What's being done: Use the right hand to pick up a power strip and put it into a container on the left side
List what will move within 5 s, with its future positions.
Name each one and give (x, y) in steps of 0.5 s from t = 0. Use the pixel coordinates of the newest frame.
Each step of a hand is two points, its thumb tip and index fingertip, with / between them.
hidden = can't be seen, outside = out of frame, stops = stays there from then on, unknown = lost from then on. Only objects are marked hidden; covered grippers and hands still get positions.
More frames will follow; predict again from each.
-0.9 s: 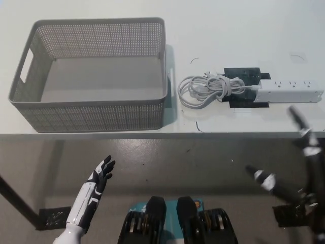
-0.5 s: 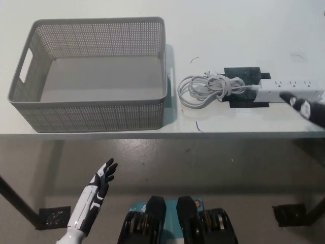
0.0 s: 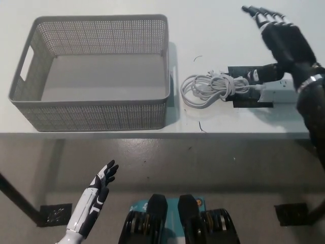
white power strip with coiled cord: (255, 90) (255, 90) (255, 90) (255, 90) (255, 91) (255, 98) (257, 99) (268, 69) (253, 14) hidden (114, 5)
right robot hand: (249, 75)/(243, 8) (242, 96)/(232, 42) (245, 107)/(234, 57) (246, 106)/(236, 57) (245, 104)/(237, 71) (246, 103)/(237, 76) (248, 101)/(239, 76) (254, 49)/(243, 23) outside outside outside

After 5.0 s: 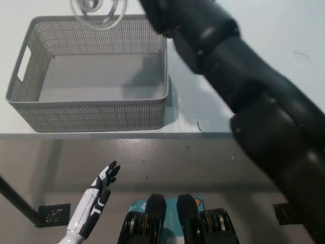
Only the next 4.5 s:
white power strip with coiled cord: (114, 5) (92, 18) (79, 39) (106, 71) (101, 69) stops
right robot hand: outside outside (76, 11)/(63, 1) (103, 56)/(89, 3) (114, 58)/(96, 9) (128, 40)/(114, 4) (161, 24)/(163, 2) (195, 65)/(191, 31) (191, 136)/(192, 84) (178, 148)/(183, 87)

